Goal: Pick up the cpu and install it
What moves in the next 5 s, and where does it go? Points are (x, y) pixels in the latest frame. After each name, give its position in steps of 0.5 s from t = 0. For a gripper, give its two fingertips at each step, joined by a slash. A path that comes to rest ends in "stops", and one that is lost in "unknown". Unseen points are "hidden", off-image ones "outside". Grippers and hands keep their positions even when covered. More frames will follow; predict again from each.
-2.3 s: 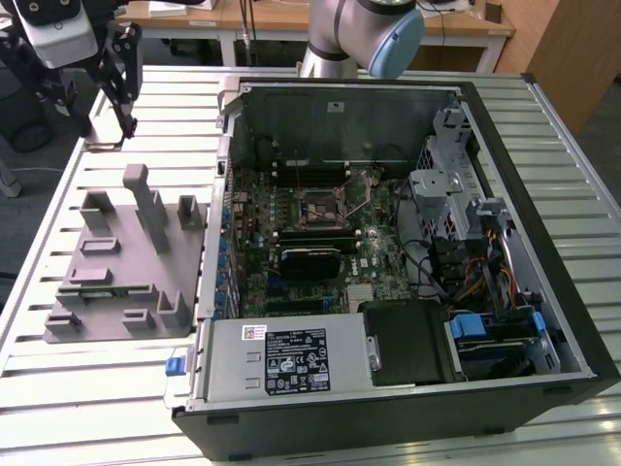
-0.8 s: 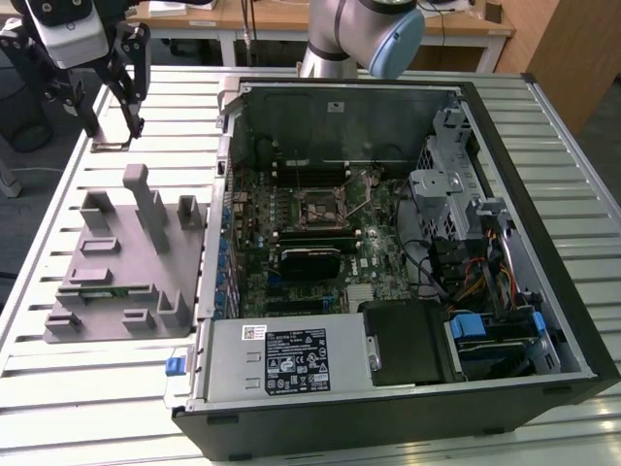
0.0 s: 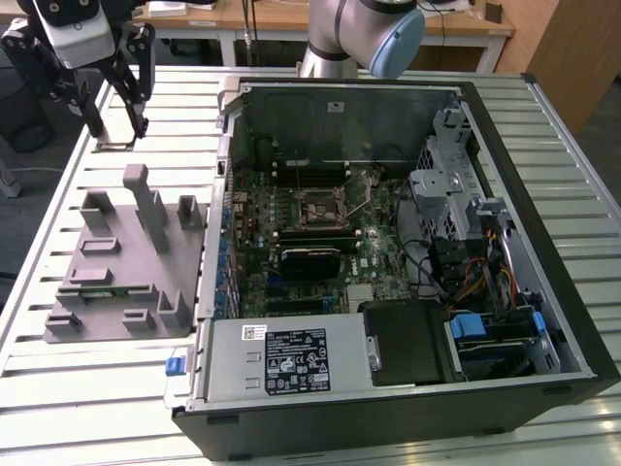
silver square CPU: (116, 132) (120, 132) (123, 132) (126, 132) (128, 132) (131, 132) (133, 132) (137, 132) (140, 132) stops
robot gripper: (96, 135)/(140, 136) (100, 135)/(143, 136) (103, 135)/(146, 136) (106, 135)/(148, 136) (108, 135)/(151, 136) (111, 135)/(154, 136) (114, 135)/(156, 136) (117, 135)/(159, 136) (120, 135)/(163, 136) (122, 135)/(165, 136) (125, 135)/(168, 136)

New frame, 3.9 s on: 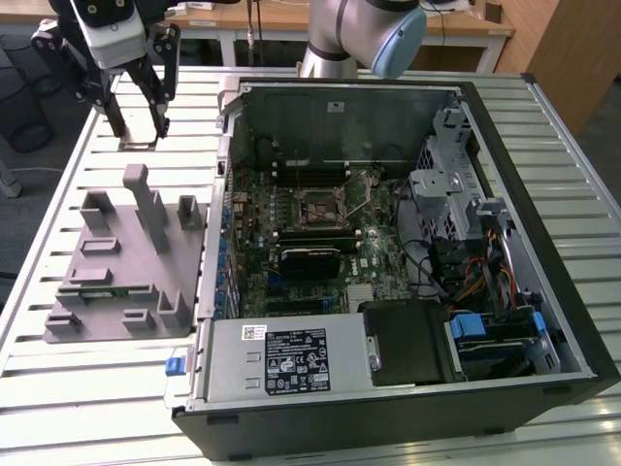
silver square CPU: (140, 132) (142, 132) (144, 132) (147, 132) (149, 132) (153, 132) (156, 132) (159, 132) (163, 132) (166, 132) (170, 132)
robot gripper: (119, 135)/(162, 136) (122, 135)/(165, 136) (124, 135)/(167, 136) (127, 135)/(170, 136) (130, 135)/(173, 136) (133, 135)/(175, 136) (137, 135)/(178, 136) (140, 135)/(182, 136) (143, 135)/(185, 136) (147, 135)/(189, 136) (150, 135)/(192, 136)

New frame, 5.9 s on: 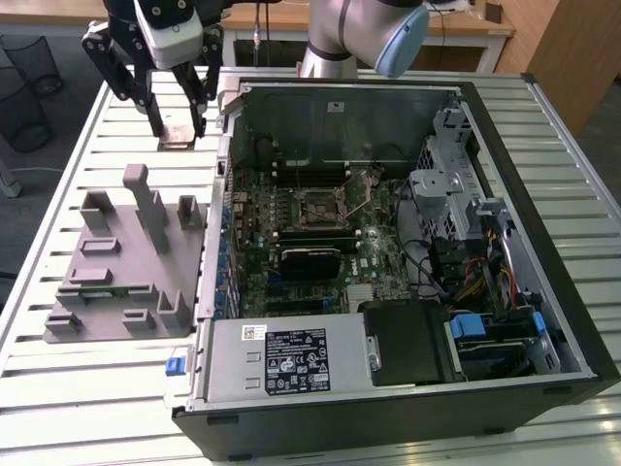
silver square CPU: (178, 132) (184, 132) (191, 131) (200, 131) (211, 130) (223, 129) (235, 128) (242, 128) (245, 128) stops
robot gripper: (158, 135)/(200, 136) (165, 135)/(206, 136) (172, 135)/(213, 135) (180, 135)/(221, 135) (192, 134)/(233, 134) (204, 133)/(245, 132) (216, 132)/(256, 131) (223, 132)/(263, 131) (226, 132)/(267, 131) stops

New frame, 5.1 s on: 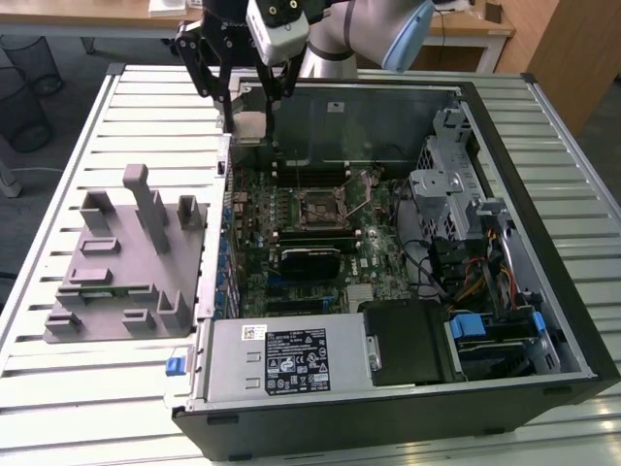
silver square CPU: (249, 128) (249, 128) (250, 128) (252, 128) (253, 128) (254, 128) (256, 128) (257, 128) (257, 128) (260, 128) (265, 127)
robot gripper: (230, 132)/(271, 131) (230, 132)/(271, 131) (230, 132)/(271, 131) (232, 132)/(273, 131) (234, 132)/(274, 131) (235, 132)/(275, 131) (236, 132)/(276, 131) (237, 132)/(277, 131) (238, 132)/(278, 131) (241, 131)/(281, 131) (245, 131)/(285, 130)

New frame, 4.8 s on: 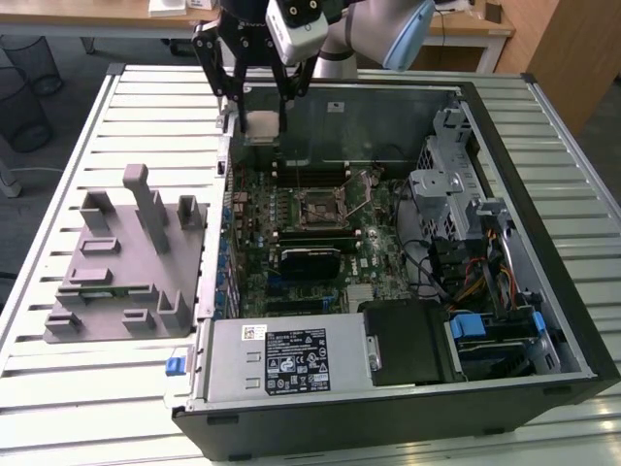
silver square CPU: (263, 127) (267, 127) (272, 125) (279, 121) (286, 119) (294, 117) (302, 116) (307, 115) (311, 115) (314, 114) (318, 114)
robot gripper: (244, 131)/(283, 130) (248, 131)/(288, 130) (253, 129)/(293, 128) (259, 125)/(299, 124) (267, 122)/(307, 121) (275, 121)/(315, 120) (284, 119)/(323, 119) (288, 118)/(327, 118) (292, 118)/(330, 118) (296, 117)/(333, 118) (300, 116)/(337, 117)

